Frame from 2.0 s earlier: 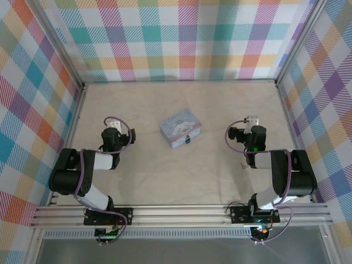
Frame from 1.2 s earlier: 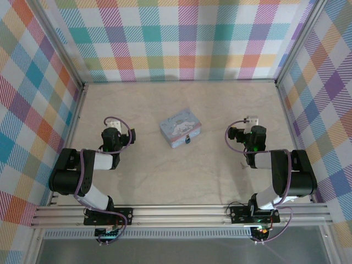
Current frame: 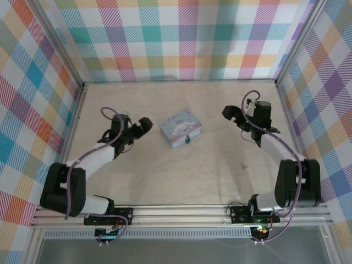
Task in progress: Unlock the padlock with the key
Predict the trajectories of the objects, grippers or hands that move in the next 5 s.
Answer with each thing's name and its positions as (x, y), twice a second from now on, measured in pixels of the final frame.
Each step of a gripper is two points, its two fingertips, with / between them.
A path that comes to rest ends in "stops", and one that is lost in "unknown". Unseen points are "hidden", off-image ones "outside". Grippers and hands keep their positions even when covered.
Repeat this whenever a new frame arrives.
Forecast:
light blue tin box: (180, 129) (180, 129) (186, 129) stops
small silver key on ring: (244, 166) (244, 166) (244, 166) (244, 166) (244, 166) (244, 166) hidden hidden hidden hidden (225, 132)
robot's left gripper: (137, 133)/(150, 123) (162, 134)/(174, 125) (168, 127)/(179, 118) (169, 130)/(180, 121) (160, 128)/(172, 121) (164, 147)/(179, 143) (171, 153)/(186, 152) (172, 154)/(187, 152) (170, 155)/(186, 153) (168, 155)/(184, 153) (170, 129)/(184, 126)
robot's right gripper: (224, 111)/(235, 118) (197, 113)/(206, 118) (195, 125)/(204, 129) (197, 126)/(206, 130) (208, 126)/(220, 131) (235, 149)/(244, 154) (239, 163)/(245, 167) (241, 164)/(246, 168) (242, 166)/(243, 167) (241, 154)/(241, 154) (222, 125)/(222, 125)

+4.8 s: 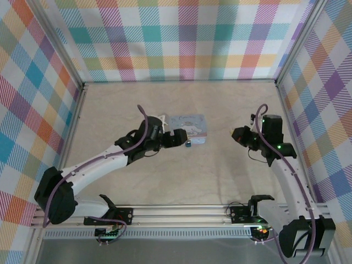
small silver key on ring: (230, 133) (217, 130) (203, 128) (194, 126) (194, 125) (194, 125) (194, 125) (194, 124) (194, 123) (191, 113) (188, 103)
robot's left gripper: (170, 138)/(185, 135) (176, 122)/(185, 120) (186, 118)/(192, 117) (192, 121)/(195, 120) (193, 121)/(194, 121) (194, 122)/(194, 122) (195, 121)/(195, 121) (195, 120)/(195, 120) (188, 119)/(193, 118) (166, 119)/(175, 113) (164, 115)/(172, 109)
robot's right gripper: (232, 133)/(232, 133) (211, 123)/(211, 123) (199, 128)/(199, 128) (195, 127)/(195, 127) (195, 128)/(199, 126) (197, 127)/(201, 125) (196, 124)/(197, 123) (196, 124)/(196, 124) (199, 125)/(199, 125) (209, 109)/(210, 109) (194, 100)/(194, 99)

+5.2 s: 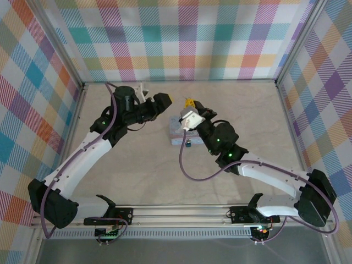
small silver key on ring: (186, 99) (183, 99) (181, 99) (179, 100) (178, 103) (177, 106) (180, 113) (187, 113) stops
robot's left gripper: (165, 107)/(172, 100) (169, 97)/(175, 90) (168, 101)/(173, 93) (175, 100)/(179, 94) (179, 98)/(179, 97) (176, 99)/(176, 99) (177, 108)/(178, 108) (188, 108)/(188, 108) stops
robot's right gripper: (188, 100)/(188, 100) (184, 98)/(185, 98) (183, 101)/(183, 101) (181, 102)/(181, 101) (181, 103)/(181, 102) (187, 112)/(198, 103) (200, 118)/(209, 115) (191, 115)/(192, 116) (193, 112)/(193, 112) stops

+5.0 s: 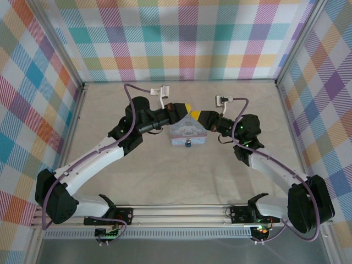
robot's left gripper: (191, 107)/(191, 107) (191, 108)/(191, 108) (179, 114)/(187, 113) (162, 131)/(175, 127) (164, 126)/(176, 120) (169, 119)/(180, 113) (169, 119)/(181, 114) (159, 123)/(171, 116) (157, 132)/(171, 127) (167, 147)/(182, 150) (177, 147)/(192, 152)
robot's right gripper: (192, 113)/(192, 113) (192, 114)/(192, 114) (199, 118)/(199, 118) (213, 121)/(213, 121) (217, 119)/(217, 119) (210, 118)/(211, 118) (206, 127)/(207, 127) (208, 129)/(209, 129) (212, 115)/(213, 115) (207, 112)/(208, 112) (205, 115)/(206, 115)

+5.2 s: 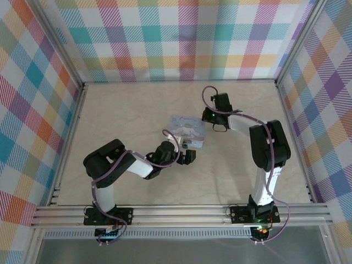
robot's left gripper: (180, 146)/(195, 151) (189, 147)/(201, 153) (189, 146)/(198, 148) (191, 147)/(197, 148) (188, 145)/(192, 145) (184, 145)/(188, 145) (181, 145)/(185, 145) (181, 146)/(183, 146) (179, 152)/(180, 152) (182, 151)/(184, 150) (186, 143)/(188, 142)
robot's right gripper: (204, 116)/(204, 116) (202, 114)/(202, 114) (202, 113)/(202, 114) (202, 114)/(202, 114) (202, 114)/(202, 114) (200, 115)/(201, 115) (200, 116)/(200, 116) (200, 117)/(201, 117) (201, 118)/(201, 118) (212, 114)/(212, 114) (212, 125)/(213, 125)

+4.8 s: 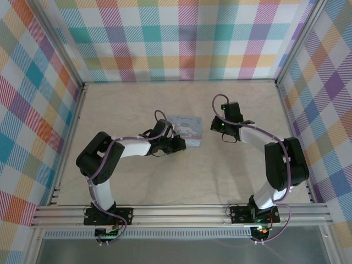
light blue tin box: (184, 131) (186, 125) (187, 124) (187, 124) (187, 124) (187, 123) (184, 122) (185, 121) stops
small blue padlock: (183, 145) (186, 139) (187, 139) (188, 138) (188, 138) (188, 137) (185, 135) (186, 133) (187, 131) stops
small silver key on ring: hidden hidden (210, 131) (209, 134) (211, 141) (211, 130) (210, 112) (204, 122) (197, 132) (193, 138) (193, 136)
robot's left gripper: (184, 147)/(186, 146) (189, 140)/(190, 140) (190, 140)/(191, 139) (189, 138)/(190, 138) (189, 138)/(190, 137) (189, 138)/(190, 137) (187, 136)/(188, 135) (187, 134)/(188, 133) (188, 131)/(189, 131) stops
robot's right gripper: (214, 124)/(214, 124) (212, 126)/(212, 126) (213, 132)/(213, 133) (213, 132)/(213, 132) (213, 142)/(213, 142) (213, 132)/(213, 132) (213, 113)/(213, 113) (211, 130)/(211, 130) (199, 140)/(199, 140) (196, 139)/(196, 139) (195, 136)/(195, 137)

